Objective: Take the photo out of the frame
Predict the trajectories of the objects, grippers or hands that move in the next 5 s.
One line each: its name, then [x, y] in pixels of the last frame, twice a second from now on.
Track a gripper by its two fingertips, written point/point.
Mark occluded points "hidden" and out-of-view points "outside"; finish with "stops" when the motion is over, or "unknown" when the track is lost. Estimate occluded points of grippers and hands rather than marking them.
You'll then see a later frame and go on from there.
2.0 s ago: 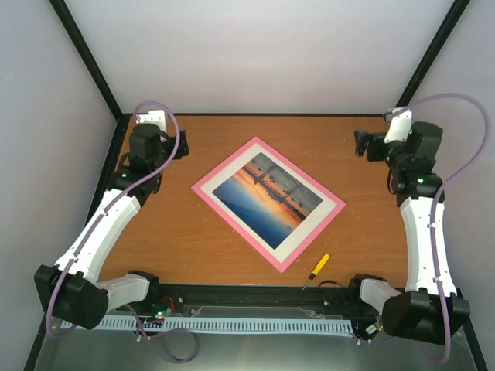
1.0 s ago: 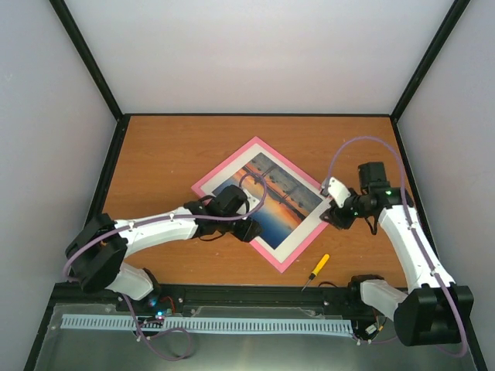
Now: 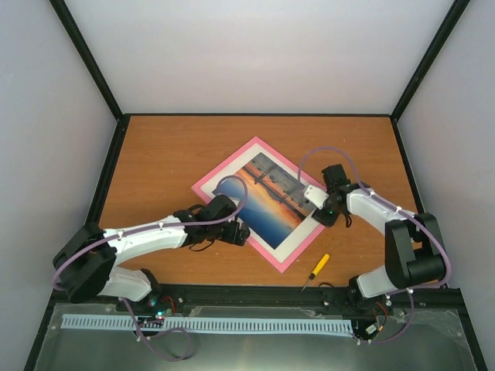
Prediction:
pink picture frame: [268, 199] [268, 199] [280, 188] [287, 182] [287, 182] [286, 180] [278, 180] [275, 180] [274, 171] [270, 149] [262, 140]
robot's left gripper: [225, 227]/[248, 233] [232, 236]/[249, 239] [266, 229]/[282, 234] [256, 208]/[273, 218] [241, 205]/[259, 218] [248, 210]/[260, 226] [263, 205]/[267, 225] [272, 208]/[272, 223] [274, 205]/[274, 211] [282, 149]/[285, 155] [278, 113]/[284, 118]
robot's right gripper: [317, 220]/[326, 206] [327, 196]/[339, 185] [323, 205]/[335, 194] [309, 229]/[314, 221] [304, 239]/[308, 232] [309, 238]/[311, 235] [304, 228]/[306, 224] [303, 232]/[305, 228] [301, 225]/[308, 209] [329, 160]/[351, 140] [334, 156]/[357, 139]

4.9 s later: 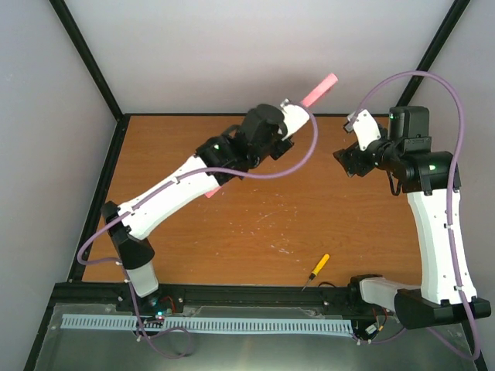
pink picture frame: [261, 141] [265, 136] [256, 179] [257, 187] [258, 195] [257, 191] stops
yellow-handled screwdriver: [317, 270] [317, 270] [317, 270] [317, 270] [317, 270] [317, 270] [317, 270] [317, 270] [317, 270] [316, 270] [306, 265]
robot's left gripper: [281, 118]/[286, 124] [243, 105]/[249, 106] [212, 165]/[215, 162] [213, 172]/[216, 169] [216, 172]/[218, 170] [217, 162]/[219, 159] [206, 173]/[215, 165] [239, 178]/[253, 179] [294, 249]/[306, 261] [308, 258]/[320, 270] [302, 260]/[311, 268]
robot's right gripper: [335, 155]/[359, 137] [327, 171]/[347, 156] [319, 188]/[336, 176] [317, 200]/[333, 188] [318, 204]/[333, 192] [316, 206]/[330, 194] [315, 208]/[329, 196] [316, 199]/[332, 190] [324, 193]/[343, 186] [328, 189]/[349, 181] [329, 190]/[349, 182]

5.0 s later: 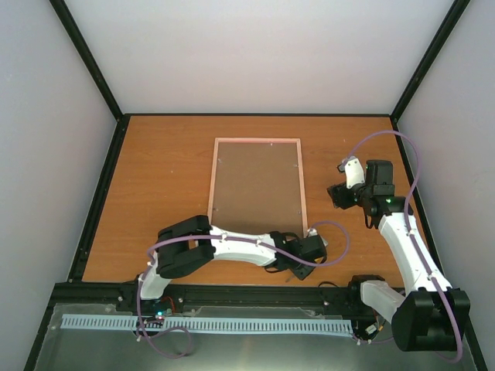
pink picture frame: [257, 190] [257, 190] [257, 190] [257, 190] [257, 190] [257, 190] [257, 190] [257, 190] [271, 193] [291, 198] [296, 201]
yellow-handled screwdriver: [305, 265] [300, 264] [296, 242] [293, 206] [299, 203] [299, 201] [302, 193] [305, 194] [300, 197] [291, 201] [269, 203]
robot's left gripper: [301, 260]/[309, 268] [296, 263]/[299, 267] [291, 235]/[294, 239] [287, 206]/[290, 210] [290, 204]/[293, 209] [290, 204]/[294, 209] [224, 190]/[239, 191] [201, 215]/[213, 213] [211, 218]/[214, 217] [238, 218]/[241, 218] [241, 220]/[245, 220]
robot's right gripper: [329, 190]/[349, 182] [327, 191]/[347, 183] [320, 174]/[338, 165] [303, 193]/[310, 188] [298, 202]/[301, 198] [298, 202]/[299, 200] [306, 192]/[309, 190] [309, 194]/[312, 192] [309, 193]/[312, 191] [294, 200]/[297, 197] [272, 202]/[274, 199]

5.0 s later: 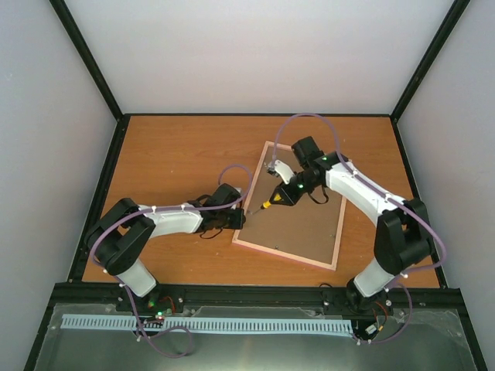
yellow-handled screwdriver: [268, 203] [262, 205] [260, 204] [259, 203] [270, 191] [259, 206] [258, 205] [259, 203] [259, 204] [256, 206] [260, 198]
robot's right gripper: [271, 202]/[273, 199] [264, 203]/[266, 201] [261, 203]/[263, 200] [263, 200]/[266, 197] [271, 190]/[274, 187] [260, 205]/[262, 203] [259, 203]/[262, 200] [269, 193]/[273, 190] [261, 201]/[264, 198] [258, 203]/[261, 200] [258, 198]/[261, 195]

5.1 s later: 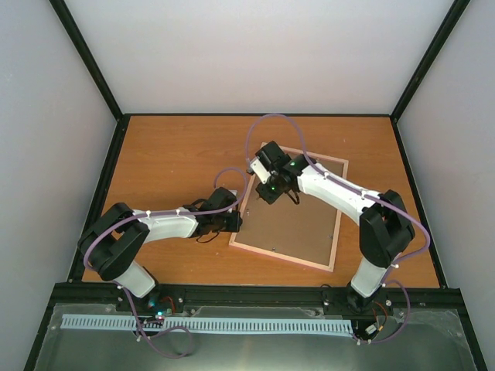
yellow-handled screwdriver: [261, 196] [292, 188] [325, 178] [344, 163] [340, 166] [340, 169] [339, 170] [339, 172] [340, 174] [338, 175] [332, 176]
robot's left gripper: [238, 222]/[241, 222] [237, 215]/[240, 216] [230, 192]/[247, 194] [228, 231]/[247, 226] [229, 223]/[244, 215] [230, 224]/[246, 217] [227, 232]/[244, 222] [223, 218]/[230, 214] [220, 197]/[226, 194] [224, 186]/[229, 185] [221, 197]/[235, 195]
robot's right gripper: [263, 193]/[267, 190] [281, 185]/[284, 182] [329, 178]/[334, 176] [344, 162]/[349, 160] [343, 167]/[347, 165] [342, 168]/[346, 167] [342, 169]/[346, 167] [343, 171]/[347, 170] [344, 173]/[349, 171] [342, 175]/[346, 173] [338, 175]/[342, 173]

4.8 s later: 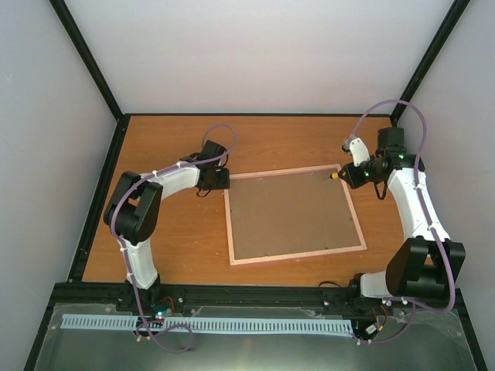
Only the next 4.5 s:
yellow-handled screwdriver: [336, 175] [327, 176] [323, 178] [290, 192] [265, 201] [255, 203] [250, 203] [250, 201] [249, 200] [250, 196]
robot's left gripper: [217, 184]/[229, 183] [228, 212]/[241, 210] [221, 225]/[233, 223] [229, 225]/[233, 224] [233, 224]/[236, 224] stops
robot's right gripper: [340, 175]/[344, 173] [332, 175]/[335, 173] [327, 177]/[330, 175] [292, 192]/[295, 189] [267, 199]/[270, 196] [253, 203]/[255, 200] [252, 200]/[254, 197] [251, 198]/[254, 195] [251, 196]/[254, 193] [251, 190]/[255, 188]

